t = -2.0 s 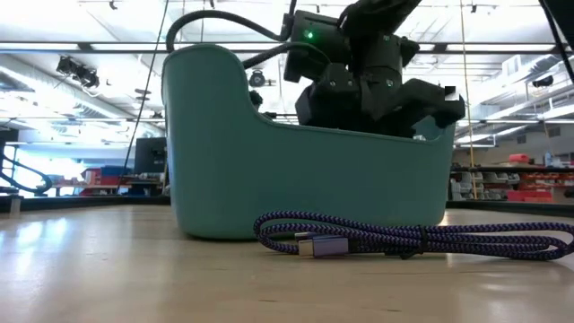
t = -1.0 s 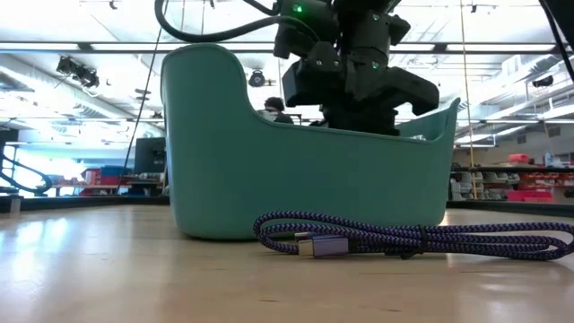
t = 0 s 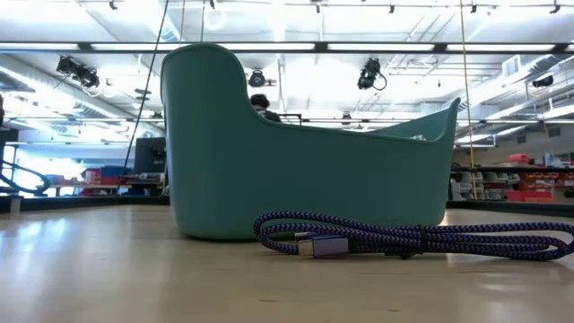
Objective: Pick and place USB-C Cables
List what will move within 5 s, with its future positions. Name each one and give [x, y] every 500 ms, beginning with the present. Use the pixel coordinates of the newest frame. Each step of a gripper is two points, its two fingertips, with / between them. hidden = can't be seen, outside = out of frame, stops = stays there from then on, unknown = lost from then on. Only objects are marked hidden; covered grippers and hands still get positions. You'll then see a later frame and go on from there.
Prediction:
robot's left gripper: outside [241, 42]/[244, 40] [249, 97]/[253, 95] [243, 79]/[249, 76] [211, 8]/[215, 1] [188, 29]/[193, 21] [153, 107]/[159, 100] [187, 162]/[187, 163] [232, 174]/[228, 175] [221, 189]/[217, 190] [221, 196]/[217, 197]
robot's right gripper: outside/[310, 2] outside outside outside outside outside outside outside outside stops

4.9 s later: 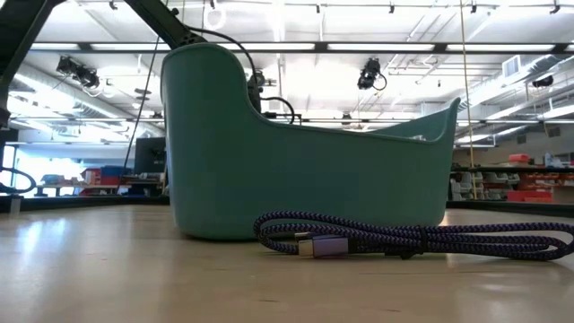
green braided USB-C cable: hidden hidden hidden hidden [283, 58] [295, 39] [308, 22] [301, 83] hidden hidden hidden
robot's left gripper: [219, 197]/[215, 198] [219, 210]/[216, 211] [215, 215]/[215, 216] [218, 182]/[218, 182] [271, 88]/[271, 88] [294, 39]/[294, 38] [310, 16]/[311, 15] [295, 81]/[296, 80] [300, 170]/[300, 170] [306, 169]/[306, 169] [318, 171]/[319, 170]

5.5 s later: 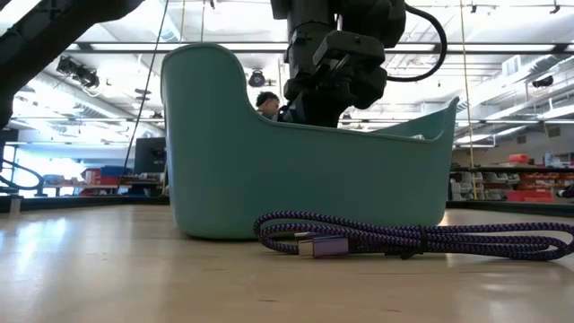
robot's left gripper: [319, 171]/[321, 170] [318, 172]/[322, 170] [315, 174]/[326, 168] [302, 127]/[312, 117] [272, 68]/[281, 65] [243, 6]/[253, 3] outside outside outside stops
robot's right gripper: outside outside outside outside outside [380, 10]/[384, 11] [329, 83]/[333, 86] [304, 150]/[316, 157] [308, 184]/[323, 187] [319, 188]/[335, 191] [317, 188]/[333, 191]

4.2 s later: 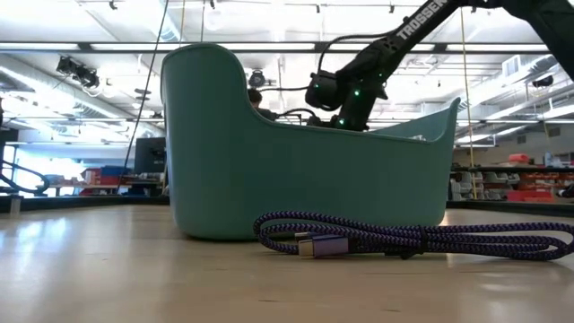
robot's right gripper: [317, 187]/[332, 189] [316, 187]/[332, 190] [314, 187]/[330, 191] [316, 185]/[332, 194] [311, 181]/[327, 192] [310, 207]/[327, 218] [300, 175]/[315, 182] [319, 192]/[334, 196] [320, 216]/[334, 219] [315, 197]/[316, 198] [288, 100]/[288, 101]

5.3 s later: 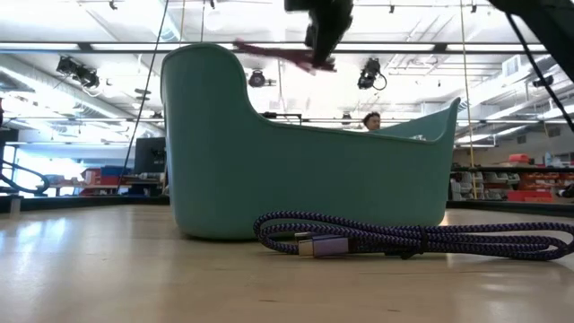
red braided USB-C cable: [286, 57] [302, 74] [318, 92] hidden hidden hidden hidden hidden hidden hidden hidden
robot's right gripper: [317, 66]/[317, 67] [328, 19]/[327, 21] [367, 93]/[366, 94] [390, 178]/[388, 179] [390, 180]/[378, 182] [358, 122]/[349, 125] outside/[352, 7] outside [479, 57]/[454, 88] [459, 217]/[431, 210] [475, 287]/[441, 267]

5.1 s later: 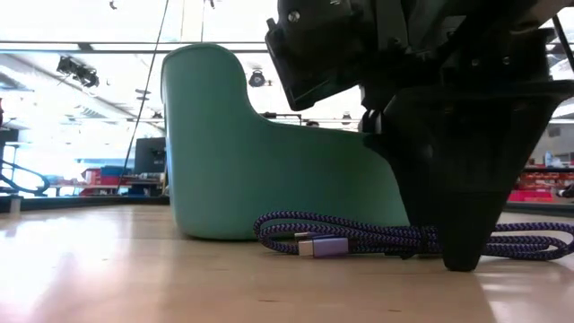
purple braided USB-C cable: [415, 238] [411, 234] hidden [284, 84] hidden hidden hidden hidden hidden hidden hidden
robot's left gripper: outside outside outside outside outside outside outside outside outside [289, 54]/[299, 49] [295, 115]/[307, 110]
robot's right gripper: [472, 288]/[440, 269] [459, 265]/[456, 264] outside [303, 49]/[303, 51] [311, 141]/[310, 142] [325, 190]/[324, 190] [325, 175]/[316, 176] [313, 70]/[308, 74] outside outside outside

